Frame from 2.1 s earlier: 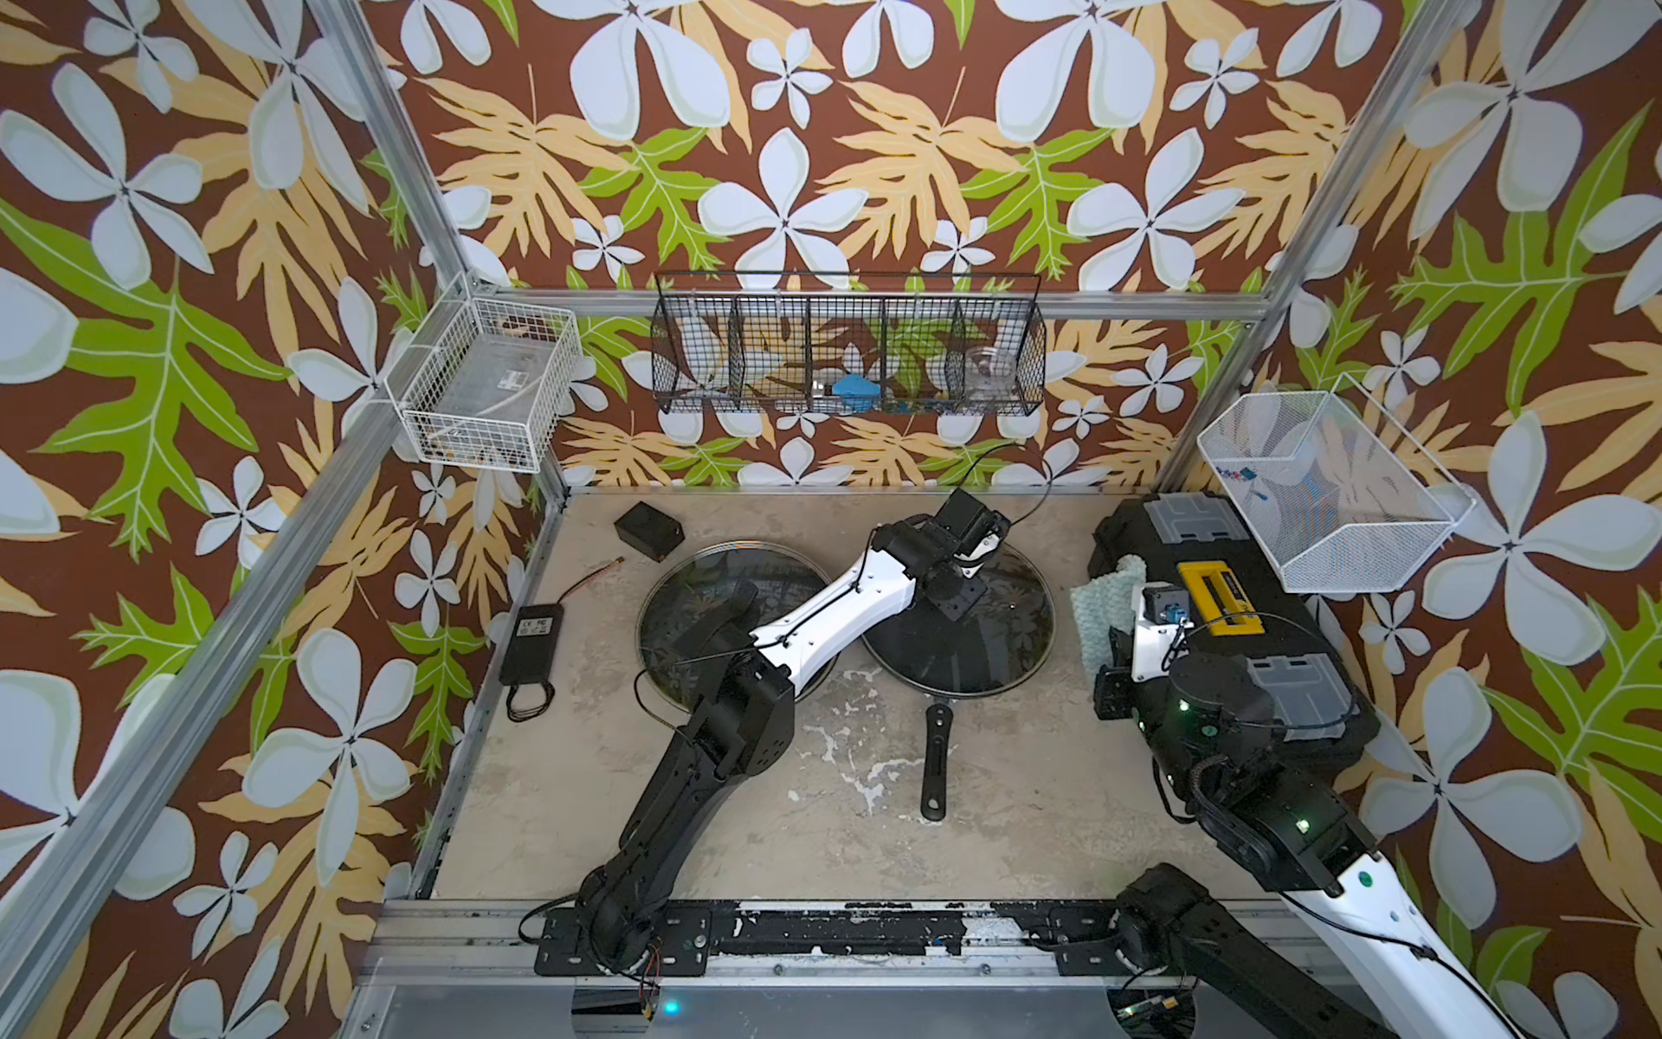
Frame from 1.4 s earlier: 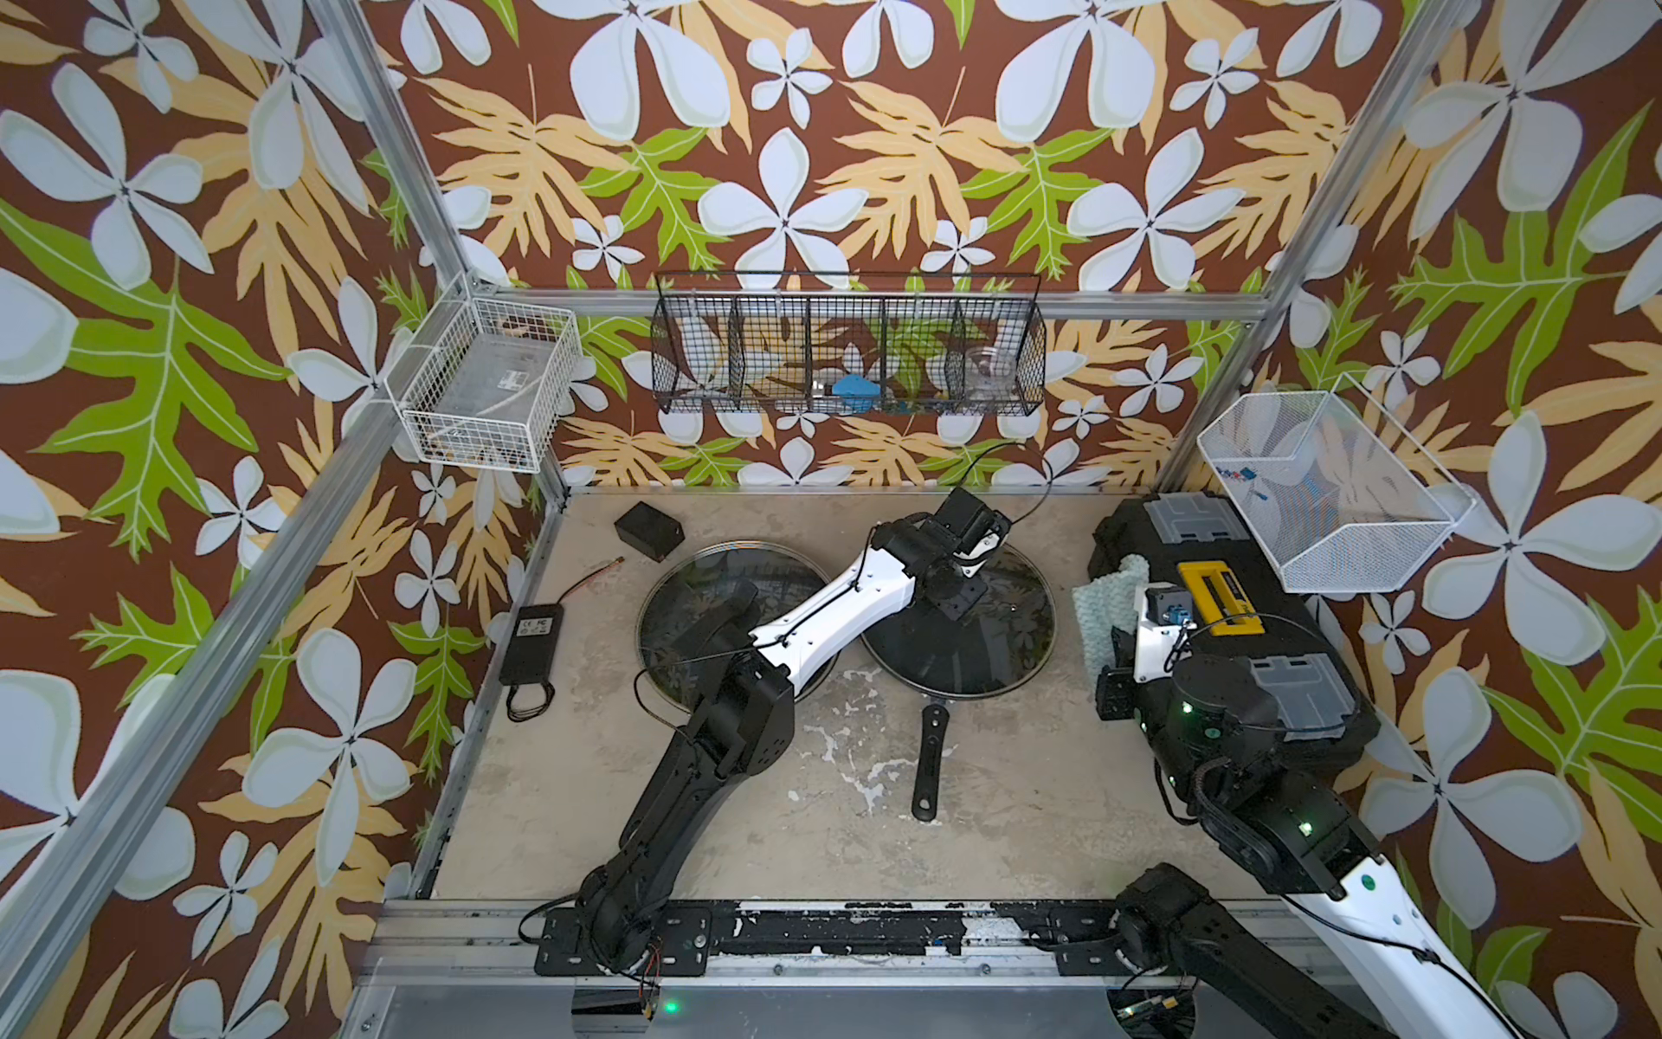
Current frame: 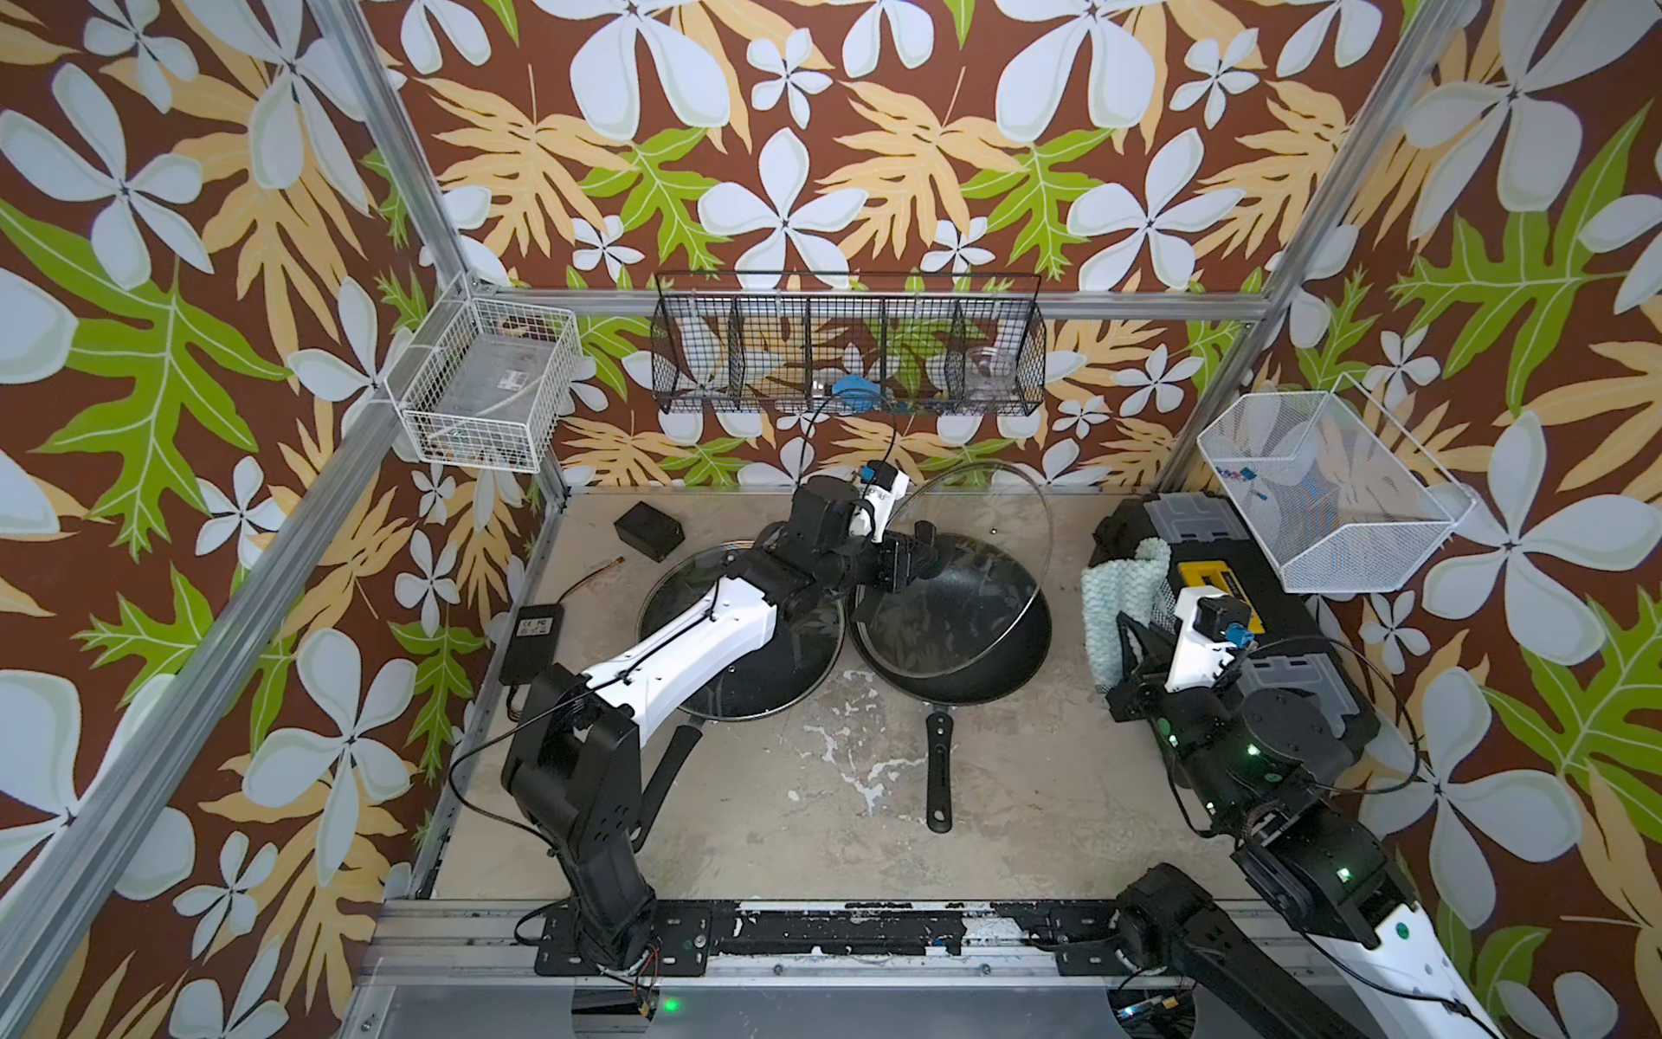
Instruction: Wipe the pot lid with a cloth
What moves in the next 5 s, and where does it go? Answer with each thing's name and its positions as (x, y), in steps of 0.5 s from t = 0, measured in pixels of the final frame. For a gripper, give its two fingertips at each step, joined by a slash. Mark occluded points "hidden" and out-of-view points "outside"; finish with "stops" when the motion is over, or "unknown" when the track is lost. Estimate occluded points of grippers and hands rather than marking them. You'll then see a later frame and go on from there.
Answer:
glass pot lid: (953, 569) (938, 555) (922, 543) stops
light green cloth: (1122, 610) (1073, 604) (1009, 589) (958, 575) (923, 554) (932, 516) (934, 490) (906, 512) (955, 463) (932, 501) (934, 521)
left gripper: (925, 545)/(930, 566) (898, 537)/(902, 557) (880, 532)/(883, 551) stops
right gripper: (1117, 618)/(1127, 613) (1066, 612)/(1075, 606) (1004, 596)/(1011, 589) (953, 586)/(958, 577) (917, 568)/(923, 558) (926, 528)/(931, 519) (927, 501)/(932, 493) (901, 525)/(906, 517) (947, 476)/(955, 466) (925, 512)/(932, 503) (927, 531)/(935, 523)

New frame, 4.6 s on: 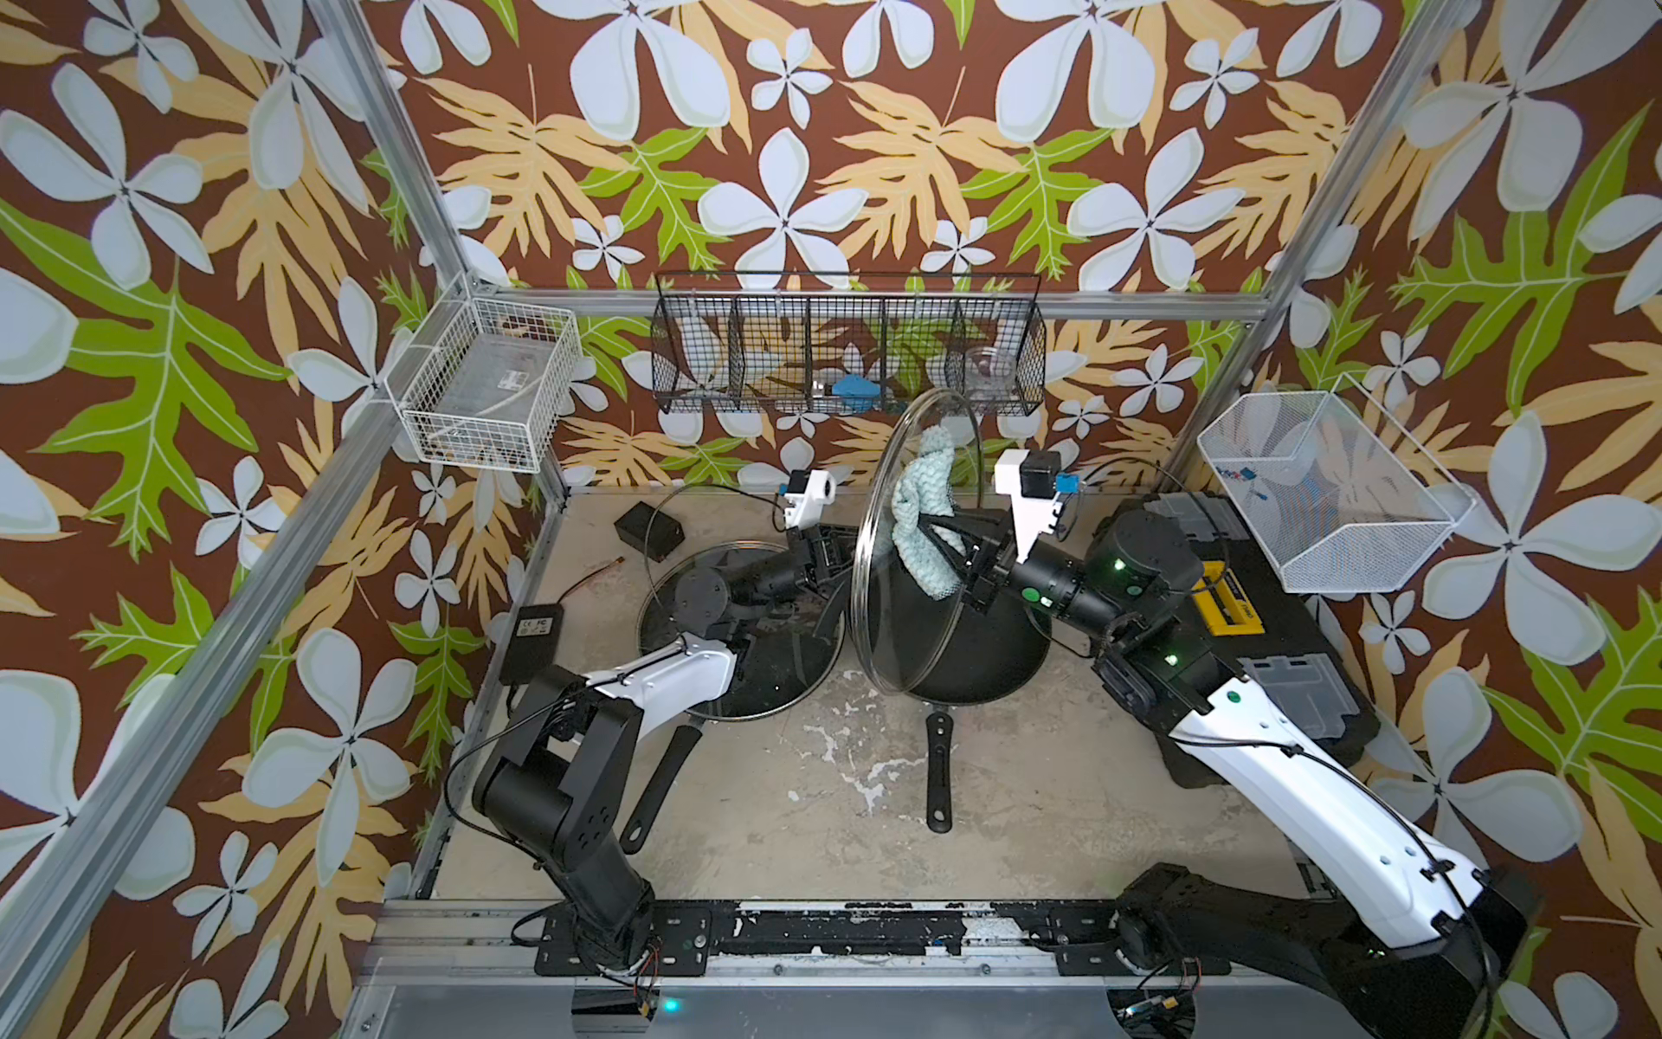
light green cloth: (925, 512) (936, 523) (948, 535) (930, 528) (909, 582) (920, 517) (932, 452) (926, 534) (932, 587) (940, 452) (945, 457)
right gripper: (917, 522)/(925, 514) (930, 534)/(938, 525) (943, 545)/(950, 535) (924, 542)/(931, 531) (906, 597)/(911, 586) (916, 528)/(923, 518) (927, 460)/(935, 449) (923, 546)/(931, 536) (930, 600)/(938, 590) (932, 462)/(940, 452) (938, 469)/(945, 458)

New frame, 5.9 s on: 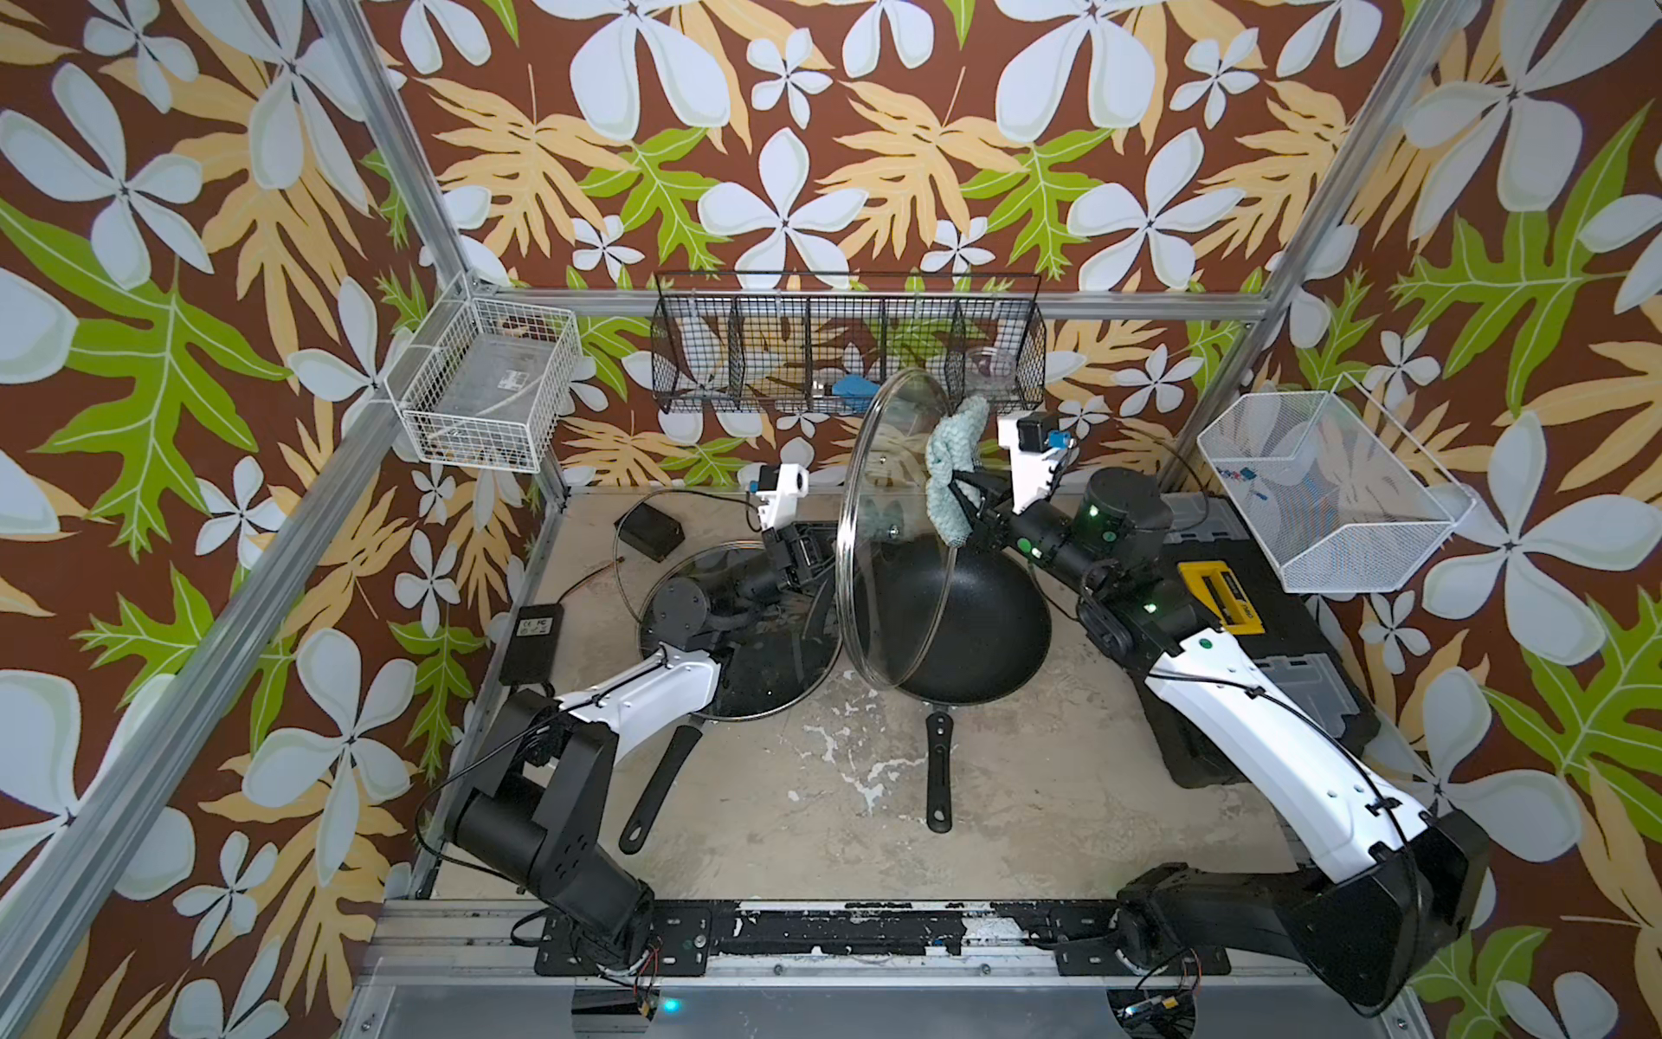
light green cloth: (953, 468) (926, 541) (906, 597) (919, 610) (943, 516) (919, 470) (891, 563) (910, 505) (932, 425) (912, 482) (888, 553)
right gripper: (948, 481)/(956, 470) (922, 556)/(929, 545) (904, 613)/(910, 603) (919, 626)/(927, 616) (938, 526)/(946, 515) (914, 480)/(921, 469) (884, 580)/(889, 570) (904, 523)/(911, 512) (929, 443)/(937, 432) (910, 500)/(918, 490) (886, 571)/(893, 560)

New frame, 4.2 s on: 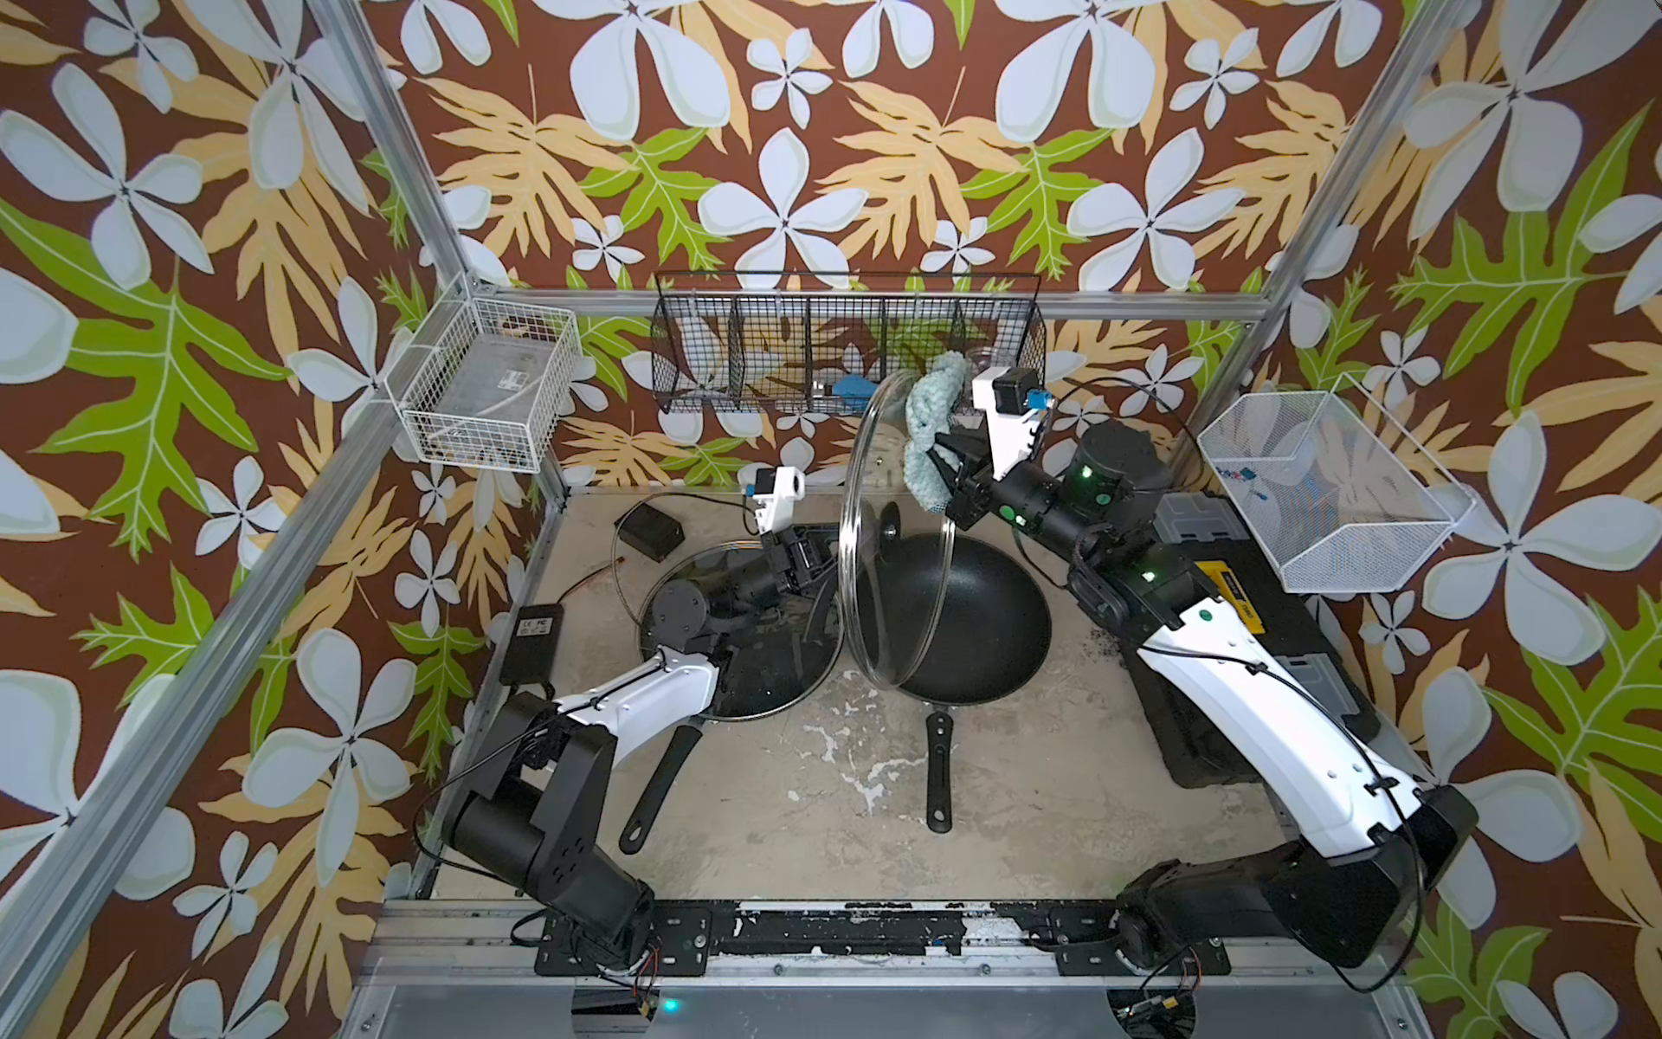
light green cloth: (930, 431) (904, 507) (890, 549) (893, 538) (892, 553) (914, 535) (935, 499) (898, 592) (908, 579) (941, 519) (910, 598)
right gripper: (927, 449)/(935, 439) (901, 526)/(909, 515) (886, 567)/(894, 556) (889, 555)/(895, 545) (887, 570)/(892, 559) (911, 551)/(918, 541) (931, 511)/(939, 502) (891, 606)/(899, 596) (909, 591)/(917, 582) (942, 529)/(949, 522) (910, 612)/(918, 603)

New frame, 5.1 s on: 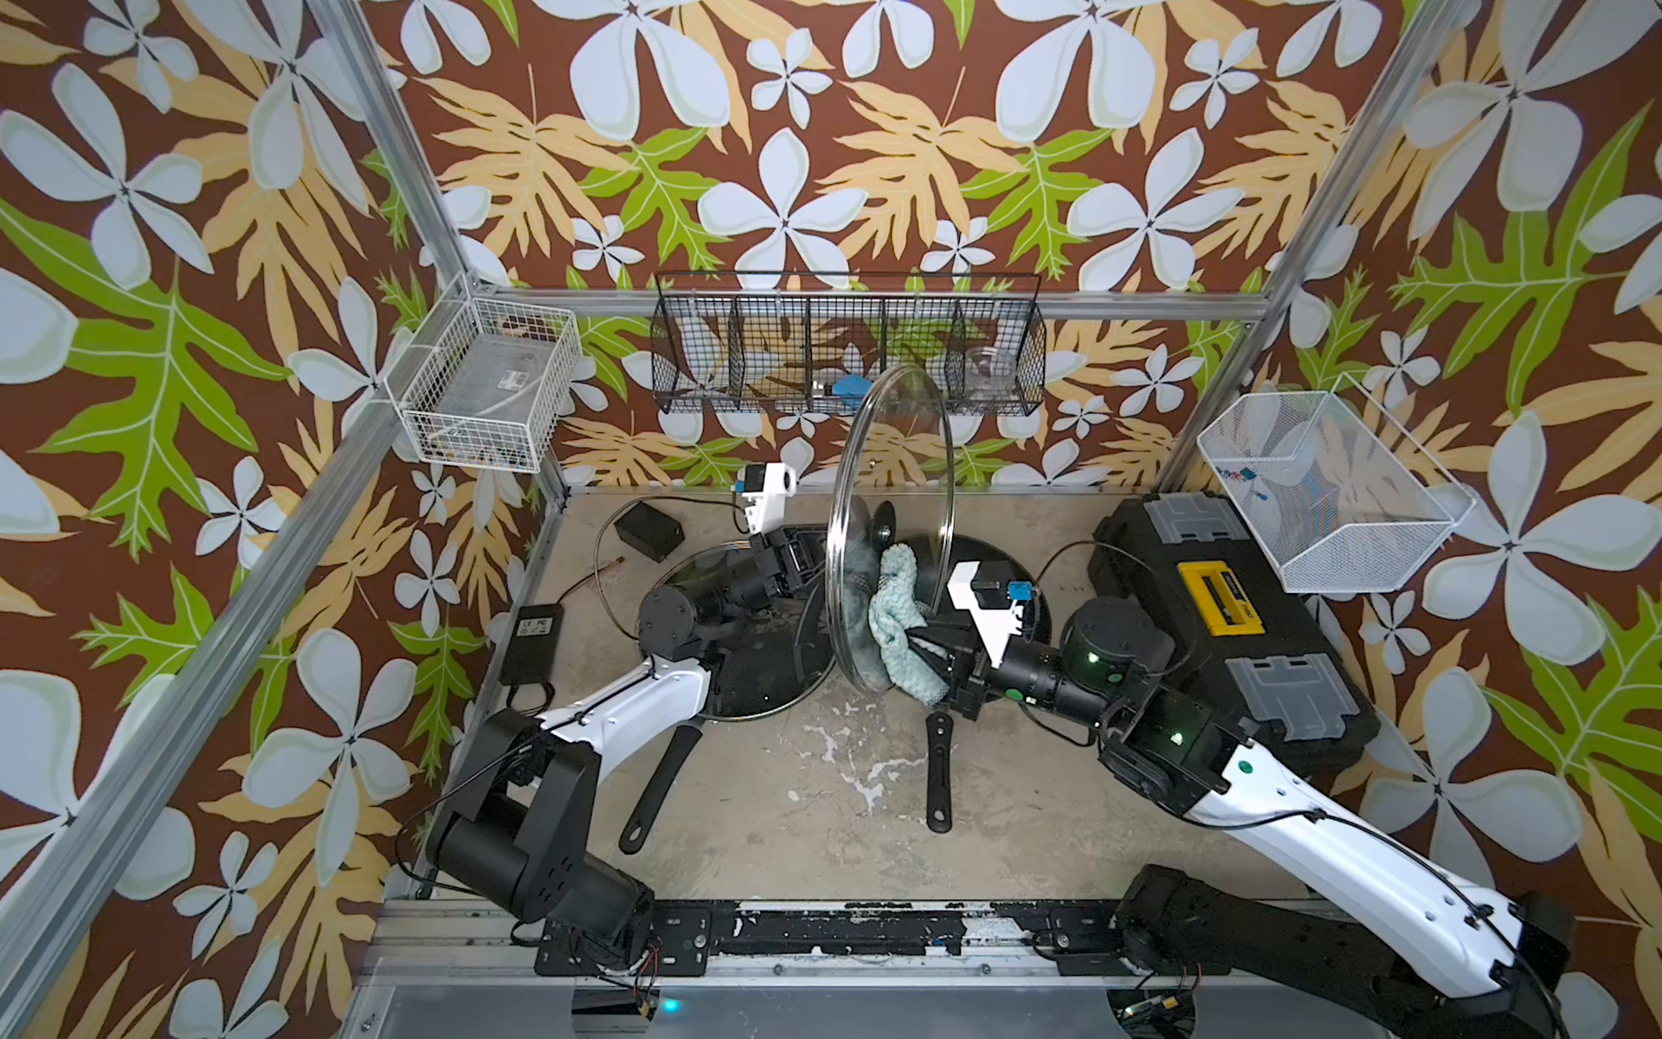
light green cloth: (901, 621) (903, 528) (927, 454) (906, 434) (893, 447) (892, 492) (894, 546) (896, 600) (878, 605) (976, 608) (1005, 584)
right gripper: (901, 636)/(909, 626) (904, 543)/(912, 533) (930, 466)/(938, 456) (906, 452)/(914, 442) (891, 465)/(899, 455) (890, 510)/(897, 499) (891, 563)/(899, 552) (893, 616)/(901, 605) (878, 626)/(886, 616) (966, 618)/(974, 610) (997, 592)/(1005, 584)

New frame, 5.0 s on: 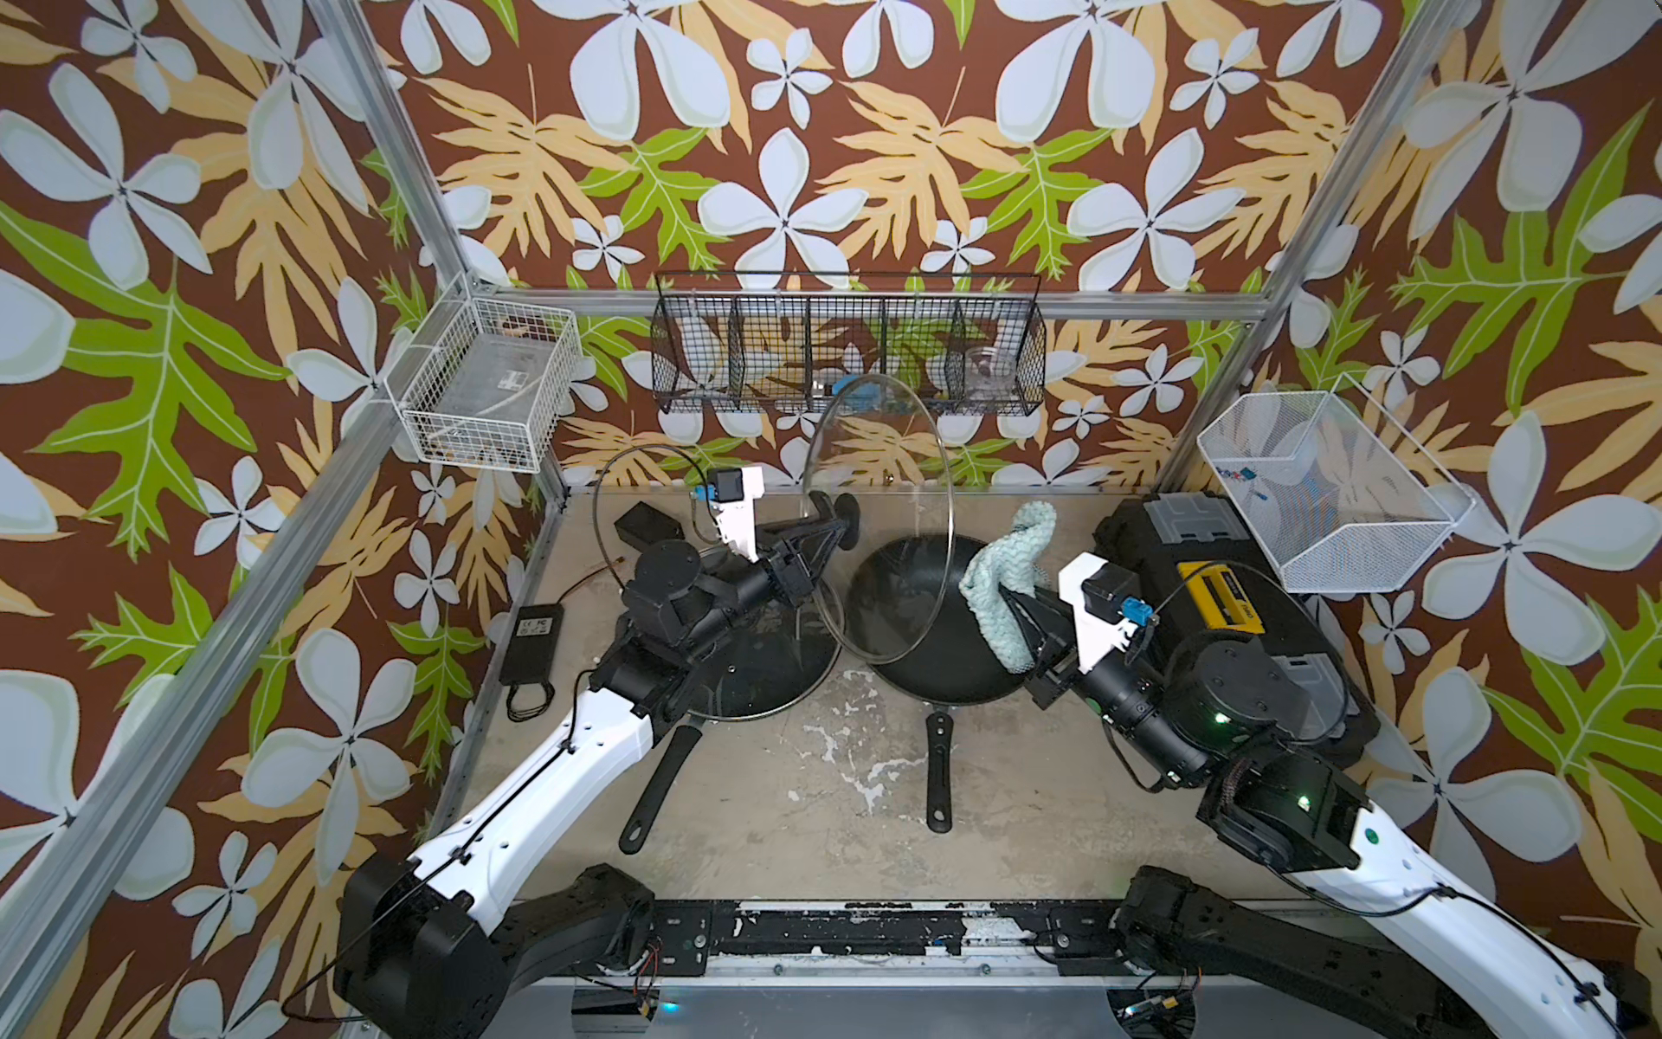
glass pot lid: (875, 519) (848, 544) (823, 567) (817, 571) (813, 572) (819, 583) (815, 589) (815, 594) stops
light green cloth: (1005, 584) (942, 574) (880, 565) (856, 580) (874, 562) (865, 572) (877, 553) (850, 560) (833, 569) (840, 548) (797, 566)
left gripper: (836, 514)/(847, 530) (817, 539)/(832, 550) (800, 561)/(818, 569) (797, 567)/(815, 575) (795, 570)/(813, 580) (802, 581)/(817, 595) (801, 591)/(813, 608) (802, 602)/(812, 620) (801, 612)/(811, 630) stops
right gripper: (997, 592)/(1005, 584) (939, 584)/(949, 576) (883, 578)/(894, 570) (858, 594)/(868, 586) (874, 578)/(884, 570) (868, 588)/(878, 580) (880, 568)/(890, 561) (853, 575)/(863, 567) (836, 584)/(846, 575) (841, 567)/(852, 557) (802, 587)/(810, 577)

